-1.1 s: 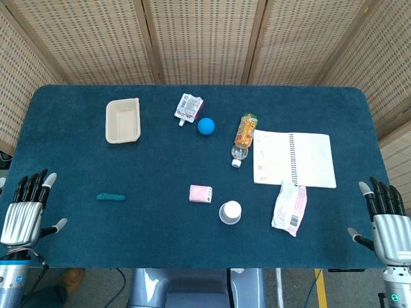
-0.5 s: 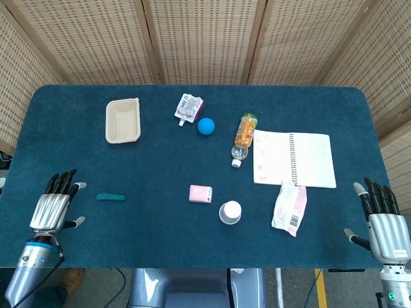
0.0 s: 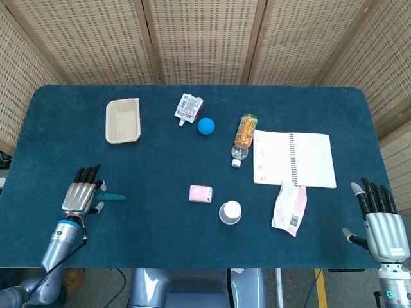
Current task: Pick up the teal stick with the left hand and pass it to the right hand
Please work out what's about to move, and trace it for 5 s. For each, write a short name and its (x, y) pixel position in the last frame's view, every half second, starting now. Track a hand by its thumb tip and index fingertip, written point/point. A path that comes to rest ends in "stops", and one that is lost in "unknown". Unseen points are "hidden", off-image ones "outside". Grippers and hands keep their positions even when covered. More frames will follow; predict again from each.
teal stick: (111, 197) (111, 197) (112, 197) (112, 198) (111, 198) (117, 195) (148, 187) (198, 184) (228, 183) (236, 182) (238, 181)
left robot hand: (103, 203)/(105, 189) (103, 201)/(105, 190) (104, 200)/(105, 192) (104, 200)/(105, 194) (104, 200)/(104, 194) (110, 197)/(109, 191) (142, 191)/(142, 184) (193, 187)/(193, 180) (223, 187)/(222, 180) (231, 186)/(230, 179) (233, 185)/(232, 178)
right robot hand: (343, 230)/(352, 184) (344, 229)/(352, 183) (343, 229)/(352, 183) (343, 229)/(351, 183) (342, 229)/(351, 183) (338, 228)/(346, 182) (321, 221)/(323, 178) (289, 207)/(282, 173) (258, 195)/(249, 169) (245, 188)/(239, 169) (243, 185)/(240, 172)

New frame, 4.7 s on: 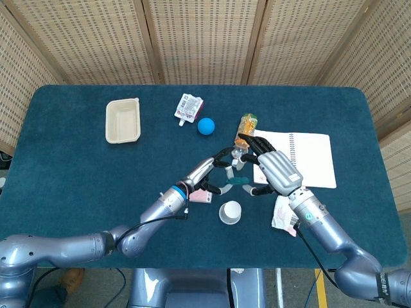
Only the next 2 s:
left robot hand: (232, 185)/(231, 178) (234, 185)/(232, 178) (233, 185)/(232, 178) (234, 185)/(232, 178) (222, 178)/(220, 173)
right robot hand: (243, 186)/(238, 169) (243, 184)/(241, 174) (243, 184)/(241, 175) (244, 182)/(241, 175) (250, 178)/(248, 172)

